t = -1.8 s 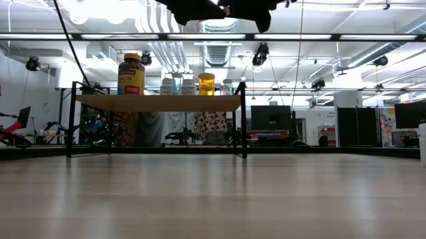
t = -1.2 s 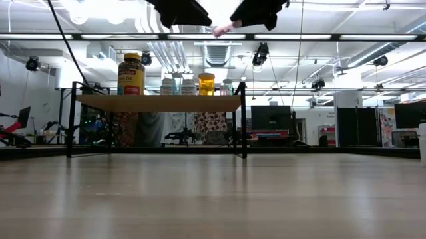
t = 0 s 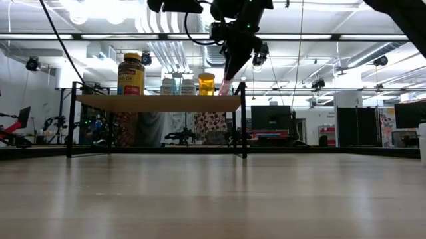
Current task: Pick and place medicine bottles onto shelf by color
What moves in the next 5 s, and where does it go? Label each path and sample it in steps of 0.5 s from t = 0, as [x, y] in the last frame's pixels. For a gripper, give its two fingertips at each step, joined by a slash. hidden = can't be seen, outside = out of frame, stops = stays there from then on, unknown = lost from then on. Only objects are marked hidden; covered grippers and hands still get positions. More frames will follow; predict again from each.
robot's left gripper: [199, 4]/[202, 9] [199, 4]/[202, 9] [208, 1]/[210, 0] outside outside [424, 40]/outside outside outside outside outside outside
robot's right gripper: [228, 84]/[226, 84] [226, 80]/[223, 81] [247, 30]/[243, 40] outside/[326, 10] outside outside outside outside outside outside outside

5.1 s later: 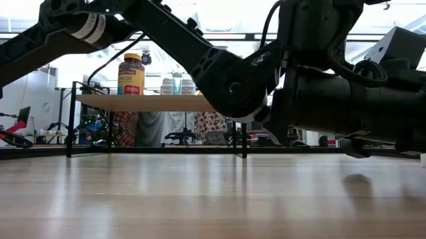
pink translucent bottle: hidden hidden [299, 75] [187, 75] [140, 80] [140, 84] stops
robot's left gripper: outside outside [306, 56]/[314, 54] [159, 51]/[165, 51] [139, 74]/[145, 74] [141, 79]/[146, 79] [138, 78]/[148, 78] [138, 66]/[148, 66] [136, 41]/[146, 40] [146, 25]/[154, 22] outside
robot's right gripper: outside outside outside outside outside outside outside outside/[359, 5] [394, 56]/[392, 63] outside outside

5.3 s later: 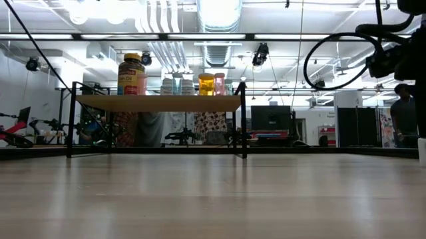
plain white bottle: [424, 145] [419, 127] [330, 101] [241, 75] [207, 77] [208, 85] [210, 84] [212, 83] [214, 82] hidden hidden
robot's right gripper: outside [419, 129]/[422, 129] [282, 36]/[283, 43] [212, 44]/[214, 45] [209, 88]/[211, 89] [208, 93]/[209, 93] [207, 91]/[209, 92] [207, 82]/[210, 83] [213, 90]/[214, 91] [211, 92]/[212, 93] [213, 97]/[214, 98]

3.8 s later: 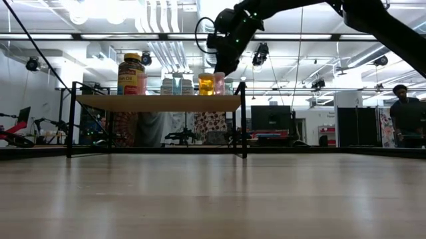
plain white bottle: [214, 82] hidden hidden hidden hidden [219, 82] [223, 87] [221, 78] [218, 54] hidden hidden
green translucent bottle: [228, 88] [231, 88] [234, 88] [237, 88] [237, 88] [237, 87] [237, 86] [236, 86] stops
robot's right gripper: [213, 84]/[215, 85] [212, 93]/[212, 93] [213, 95]/[214, 95] [213, 101]/[214, 102] [209, 99]/[211, 99] [215, 89]/[216, 90] [217, 103]/[218, 103] [216, 102]/[217, 102] [209, 70]/[210, 71] outside outside

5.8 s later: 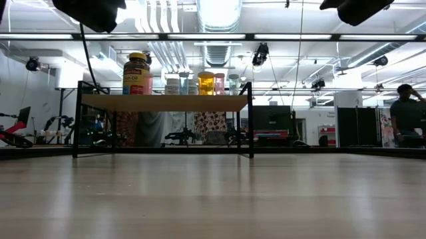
pink translucent bottle: [148, 85] [148, 85] [148, 85] [154, 91] [157, 94] stops
plain white bottle: hidden hidden [153, 15] [136, 46] [123, 69] [122, 79] [127, 82] [132, 53] [160, 27] [172, 17] [179, 11]
robot's left gripper: outside outside [147, 15]/[149, 12] [131, 64]/[133, 61] [113, 67]/[115, 64] [114, 79]/[117, 76] [117, 84]/[120, 82] [118, 55]/[119, 48] [149, 35]/[148, 26] [167, 25]/[166, 16] [170, 24]/[167, 13]
robot's right gripper: outside outside outside outside outside outside outside [261, 2]/[254, 18] [201, 1]/[199, 25] [176, 14]/[179, 34] [178, 15]/[178, 24]

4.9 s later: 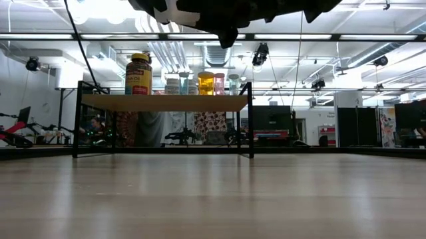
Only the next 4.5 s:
plain white bottle: [177, 12] hidden hidden hidden hidden [148, 39] [128, 64] [112, 84] stops
robot's left gripper: [169, 24]/[167, 14] [192, 4]/outside outside outside outside [156, 29]/[158, 27] [121, 70]/[125, 69] [113, 78]/[120, 78] [128, 62]/[136, 59] [164, 74]/[172, 73]
robot's right gripper: [177, 14]/[178, 26] [234, 1]/[230, 9] outside outside outside outside/[262, 17] outside/[268, 16] outside/[268, 17] outside/[268, 18] outside/[267, 21]

